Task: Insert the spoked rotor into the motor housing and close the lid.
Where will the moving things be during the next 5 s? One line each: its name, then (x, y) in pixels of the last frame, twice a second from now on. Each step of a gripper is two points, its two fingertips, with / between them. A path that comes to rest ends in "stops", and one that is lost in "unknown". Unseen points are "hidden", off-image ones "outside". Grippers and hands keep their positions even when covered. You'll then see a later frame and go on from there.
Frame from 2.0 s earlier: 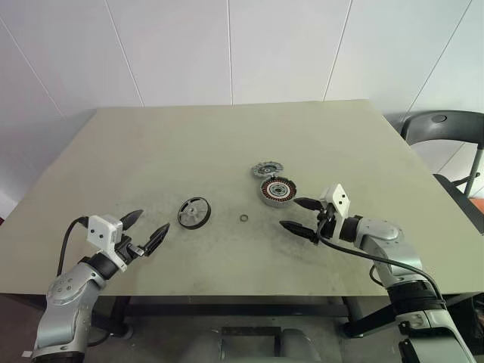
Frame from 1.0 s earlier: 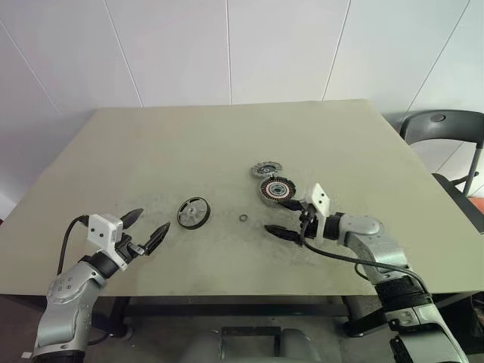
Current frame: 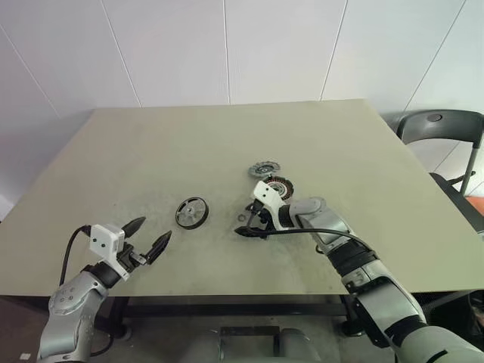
small metal ring: (244, 218) (243, 218) (260, 212) (299, 215) (306, 216) (306, 216) (304, 215) (301, 214) (299, 214) (296, 213) hidden
motor housing with copper coils: (275, 191) (275, 191) (275, 191) (275, 191) (275, 191) (274, 191) (272, 191) (269, 190) (265, 190) (261, 190) (256, 202)
round grey motor lid: (264, 169) (264, 169) (264, 169) (264, 169) (264, 169) (264, 169) (261, 169) (256, 169) (250, 170) (243, 171) (239, 181)
spoked rotor: (191, 213) (191, 213) (191, 213) (191, 213) (191, 213) (191, 213) (188, 214) (186, 215) (184, 215) stops
left gripper: (146, 217)/(172, 231) (147, 216)/(173, 230) (148, 216)/(173, 229) (148, 213)/(174, 227) (149, 211)/(175, 225) (153, 208)/(178, 223) stops
right gripper: (245, 208)/(234, 231) (242, 213)/(237, 225) (259, 209)/(256, 215) (298, 211)/(295, 217) (312, 206)/(301, 223) (284, 181)/(276, 203) (271, 183)/(274, 205) (266, 187)/(271, 206) (261, 190)/(265, 205) (255, 194)/(258, 204) (252, 205)/(254, 215)

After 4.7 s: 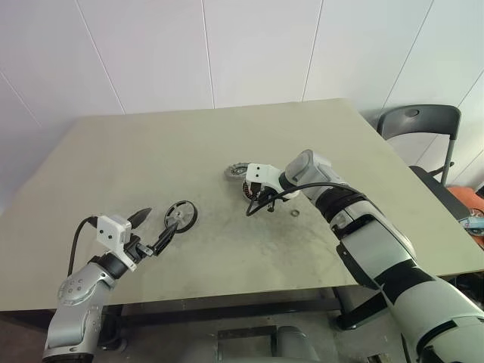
small metal ring: (295, 213) hidden hidden hidden (301, 214) (301, 214) (303, 215) (305, 216) (297, 216) (264, 217) (242, 224)
motor housing with copper coils: (260, 190) (254, 210) (245, 226) (242, 230) (240, 233) stops
round grey motor lid: (240, 171) (238, 187) (232, 200) (229, 203) stops
spoked rotor: (181, 216) (182, 216) (183, 216) (184, 215) (186, 215) (186, 215) (188, 214) stops
left gripper: (151, 209)/(178, 223) (152, 208)/(179, 222) (153, 208)/(179, 222) (156, 213)/(181, 229) (160, 219)/(183, 236) (170, 227)/(190, 250) (176, 229)/(192, 256) (176, 231)/(191, 259) (175, 231)/(190, 259) (177, 230)/(192, 258) (184, 226)/(199, 256)
right gripper: (254, 194)/(257, 204) (250, 212)/(252, 223) (242, 228)/(243, 239) (257, 207)/(253, 224) (272, 187)/(264, 210) (292, 189)/(281, 211) (301, 204)/(288, 222) (304, 208)/(296, 222) (294, 212)/(291, 219) (261, 213)/(261, 221) (240, 220)/(240, 228)

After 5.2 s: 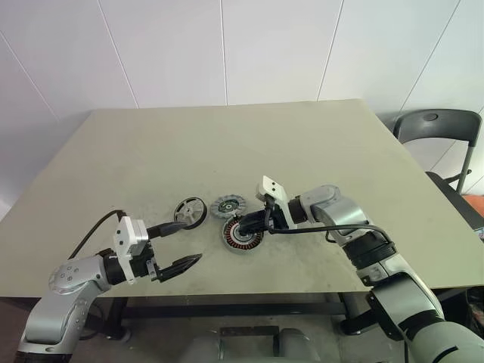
right gripper: (239, 223)/(239, 231) (239, 225)/(238, 232) (237, 228)/(236, 234) (237, 228)/(236, 234) (237, 228)/(236, 234) (239, 228)/(237, 234) (238, 222)/(236, 237) (237, 211)/(234, 233) (243, 218)/(241, 230) (244, 232)/(243, 237) (241, 231)/(240, 234)

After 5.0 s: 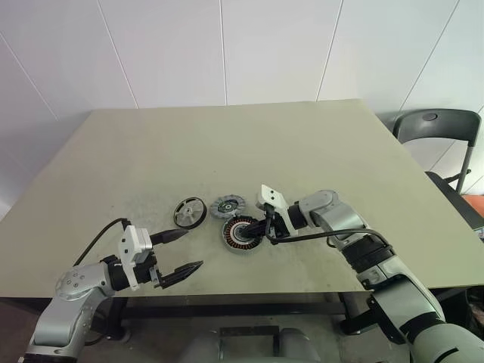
right gripper: (241, 231)/(240, 234) (241, 226)/(240, 231) (240, 227)/(239, 231) (239, 227)/(238, 231) (234, 219)/(233, 224) (239, 226)/(238, 230) (234, 219)/(234, 223) (233, 213)/(233, 217) (235, 214)/(235, 219) (233, 213)/(233, 217) (233, 227)/(233, 231)

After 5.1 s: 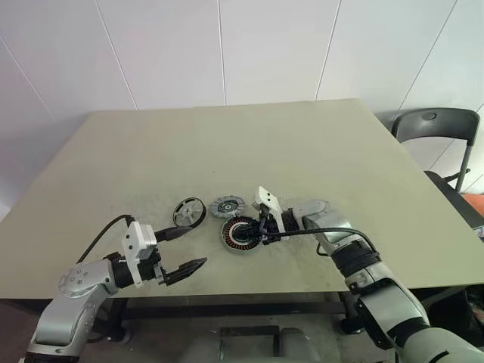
spoked rotor: (190, 213) (190, 213) (190, 213) (190, 213) (190, 213) (193, 211) (196, 210) (203, 209) (220, 209) (237, 208) (248, 214)
left gripper: (193, 228)/(207, 258) (190, 226)/(204, 256) (183, 221)/(198, 247) (185, 217)/(193, 238) (188, 213)/(187, 230) (188, 205)/(185, 223) (190, 202)/(187, 219) (198, 202)/(195, 217) (214, 202)/(210, 217) (231, 201)/(226, 216) (241, 208)/(236, 221)
right gripper: (233, 231)/(233, 235) (232, 210)/(232, 214) (236, 209)/(237, 216) (242, 202)/(246, 219) (248, 196)/(254, 223) (253, 192)/(259, 223) (261, 190)/(263, 220) (272, 192)/(272, 220) (282, 194)/(279, 221) (291, 196)/(287, 221) (295, 197)/(289, 222)

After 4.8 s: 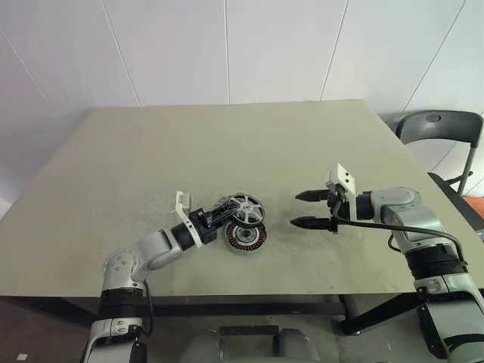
spoked rotor: (246, 211) (251, 219) (251, 223) (249, 225) (248, 226) (246, 229) (245, 233) stops
left gripper: (239, 205)/(234, 219) (245, 213)/(239, 226) (246, 217)/(240, 229) (244, 218)/(238, 231) (245, 216)/(237, 231) (243, 213)/(233, 231) (232, 211)/(222, 227) (199, 206)/(207, 223) (177, 204)/(196, 224) (174, 205)/(194, 227) (173, 206)/(194, 227)
right gripper: (295, 197)/(290, 222) (294, 197)/(289, 222) (294, 197)/(288, 222) (293, 197)/(287, 221) (291, 197)/(285, 221) (290, 197)/(284, 222) (289, 197)/(284, 222) (265, 199)/(261, 219) (243, 216)/(241, 225) (239, 222)/(243, 230) (242, 212)/(254, 228)

